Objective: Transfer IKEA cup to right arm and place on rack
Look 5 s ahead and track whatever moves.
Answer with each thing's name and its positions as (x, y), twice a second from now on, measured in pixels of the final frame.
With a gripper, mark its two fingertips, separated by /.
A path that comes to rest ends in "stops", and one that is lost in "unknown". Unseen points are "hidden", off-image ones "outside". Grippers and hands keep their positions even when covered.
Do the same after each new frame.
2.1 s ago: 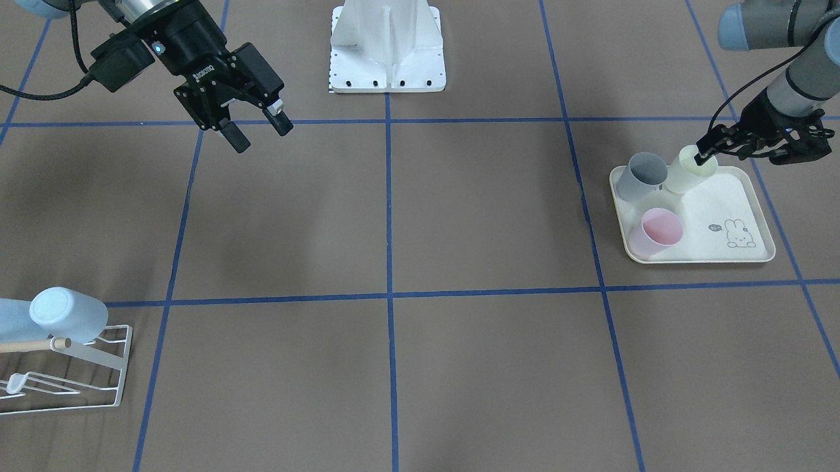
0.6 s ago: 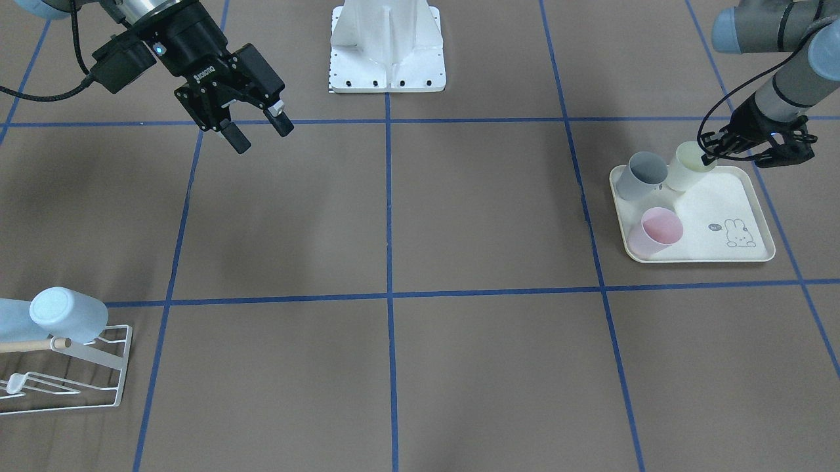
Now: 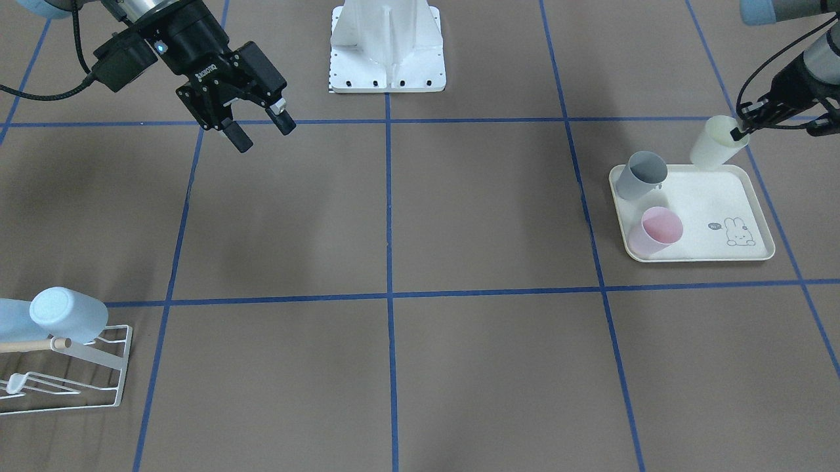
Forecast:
cream-white cup: (718, 142) (748, 151) (685, 172) (610, 188) (545, 178) (498, 166) (456, 154) (413, 141) (396, 133) (389, 125) (388, 123)
robot's left gripper: (737, 137)/(736, 137) (773, 142)/(771, 142) (733, 164)/(731, 165) (623, 176)/(621, 177) (556, 165)/(555, 165) (503, 156)/(503, 156) (469, 147)/(469, 146) (415, 135)/(415, 135) (392, 132)/(393, 132) (388, 124)/(388, 124) (401, 126)/(402, 125)
robot's right gripper: (289, 132)/(250, 149) (290, 130)/(251, 147) (294, 123)/(256, 142) (298, 112)/(267, 134) (299, 118)/(275, 142) (303, 116)/(287, 142) (318, 116)/(309, 143) (352, 111)/(343, 139) (363, 114)/(353, 141) stops

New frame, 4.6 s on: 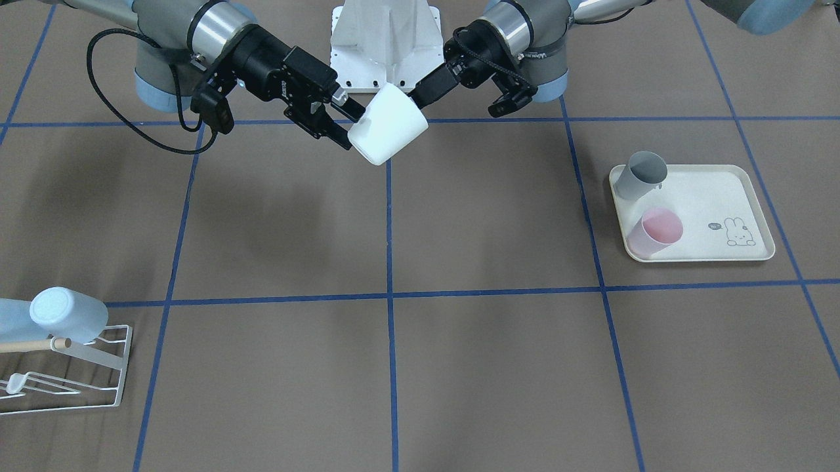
cream-white cup: (387, 123) (388, 123) (388, 122) (387, 122) (380, 121) (372, 120) stops
robot's left gripper: (389, 120)/(389, 120) (405, 131)/(406, 130) (390, 122)/(391, 122) (382, 118)/(383, 118) (376, 118)/(377, 118) (366, 118)/(366, 117) (364, 116)/(364, 116) (363, 115)/(364, 114) (360, 112)/(361, 111) stops

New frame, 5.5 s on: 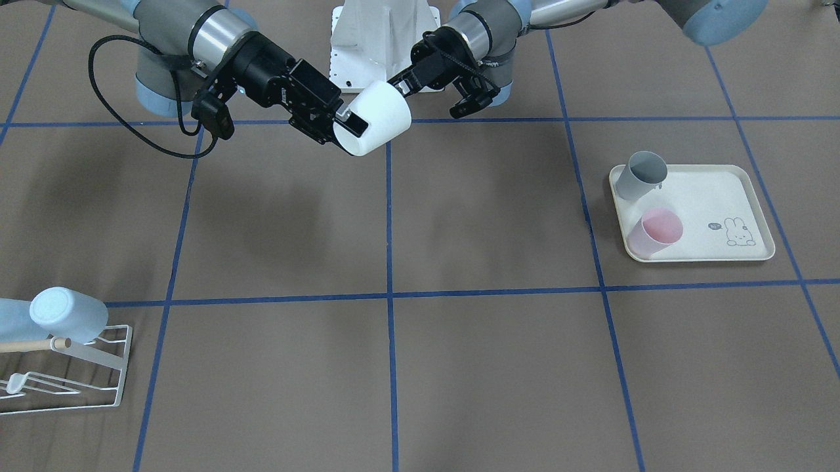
cream-white cup: (373, 118) (339, 147) (274, 200) (184, 249) (85, 295) (9, 332) hidden hidden hidden hidden hidden
robot's left gripper: (360, 115)/(380, 102) (362, 116)/(382, 103) (369, 123)/(380, 100) (411, 175)/(405, 152) (462, 196)/(437, 186) (514, 172)/(474, 167) (564, 163)/(518, 164) stops
robot's right gripper: (363, 132)/(357, 149) (330, 157)/(325, 175) (260, 210)/(253, 228) (174, 266)/(155, 281) (45, 320)/(11, 326) outside outside outside outside outside outside

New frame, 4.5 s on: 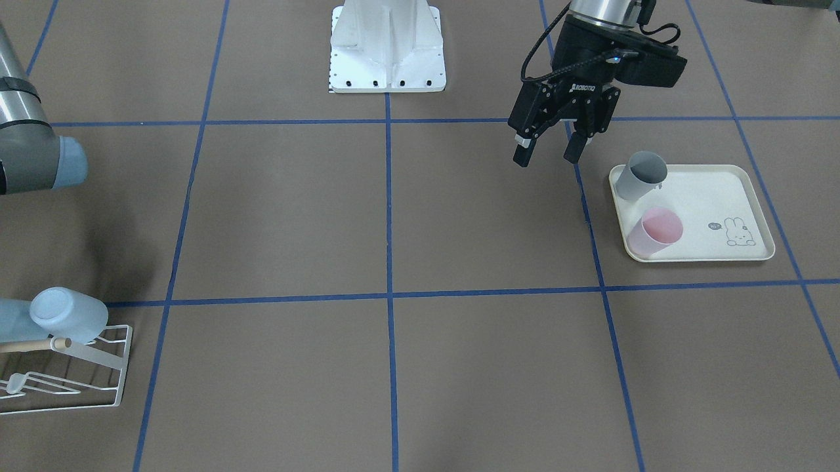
robot's left gripper: (569, 161)/(523, 163) (569, 160)/(522, 162) (568, 160)/(521, 162) (568, 160)/(521, 161) (567, 155)/(521, 156) (583, 152)/(534, 153) (636, 161)/(583, 168) (682, 161)/(629, 167) (712, 157)/(662, 162) (711, 172)/(667, 179) (696, 176)/(654, 183)
robot's right gripper: outside outside outside outside outside outside outside (90, 270)/(48, 279) (227, 215)/(195, 229) (259, 209)/(226, 223) (264, 208)/(230, 222)

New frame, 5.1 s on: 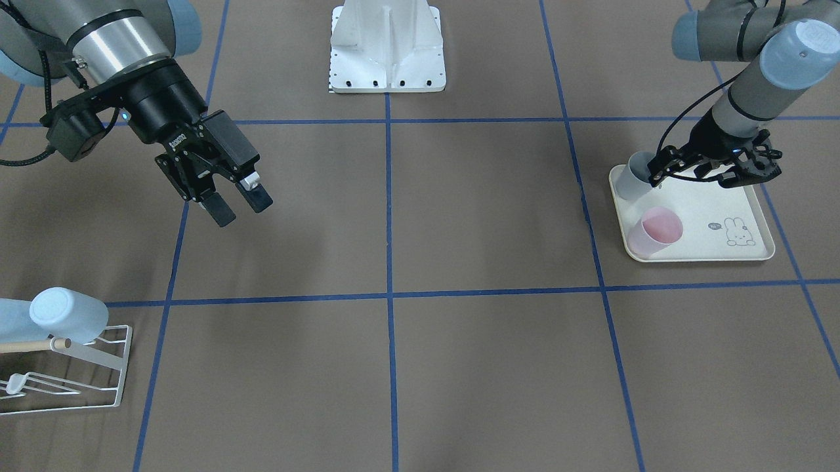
grey cup: (642, 176) (642, 176) (642, 176) (642, 176) (642, 176) (642, 176) (644, 169) (651, 151) (657, 134) (630, 139) (577, 162)
robot's left gripper: (695, 176)/(653, 182) (701, 166)/(660, 172) (692, 159)/(652, 163) (682, 161)/(648, 164) (674, 163)/(647, 165) (667, 164)/(643, 166) (659, 166)/(652, 166) (675, 153)/(673, 153) (687, 118)/(685, 118) (659, 125)/(658, 125) (594, 147)/(593, 148)
robot's right gripper: (264, 208)/(231, 222) (264, 208)/(231, 222) (263, 209)/(229, 222) (262, 211)/(228, 224) (261, 212)/(227, 225) (260, 213)/(227, 225) (260, 213)/(227, 225) (261, 212)/(228, 225) (261, 211)/(227, 224) (266, 204)/(233, 219) (278, 196)/(247, 211)

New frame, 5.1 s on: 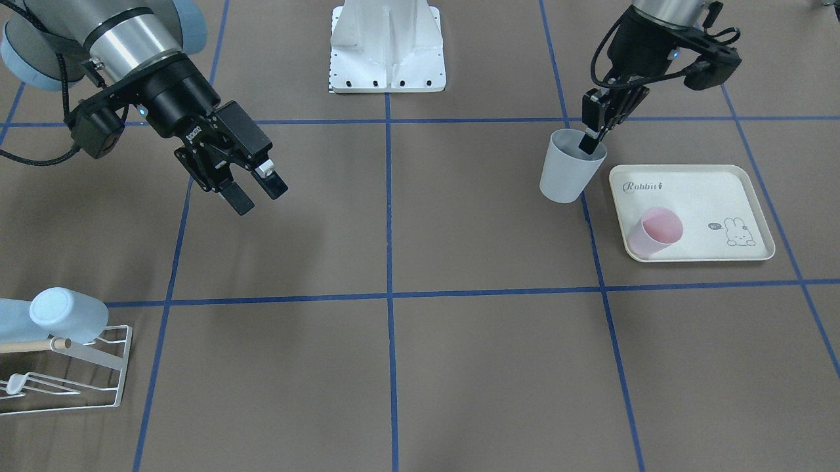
grey cup: (571, 165) (522, 169) (498, 162) (490, 148) (473, 136) (455, 127) (440, 120) (426, 113) (417, 109) (409, 106) (404, 106)
robot's left gripper: (586, 151)/(585, 151) (529, 160)/(528, 160) (497, 155)/(497, 155) (491, 148)/(492, 147) (469, 134)/(470, 133) (455, 127)/(455, 126) (437, 118)/(438, 117) (427, 113)/(427, 112) (416, 106)/(417, 106) (411, 106)/(411, 105) (404, 104)/(405, 104)
robot's right gripper: (280, 194)/(250, 210) (290, 177)/(267, 195) (304, 158)/(287, 180) (343, 125)/(325, 152) (386, 105)/(367, 133) (403, 101)/(385, 125) (406, 104)/(390, 128) stops

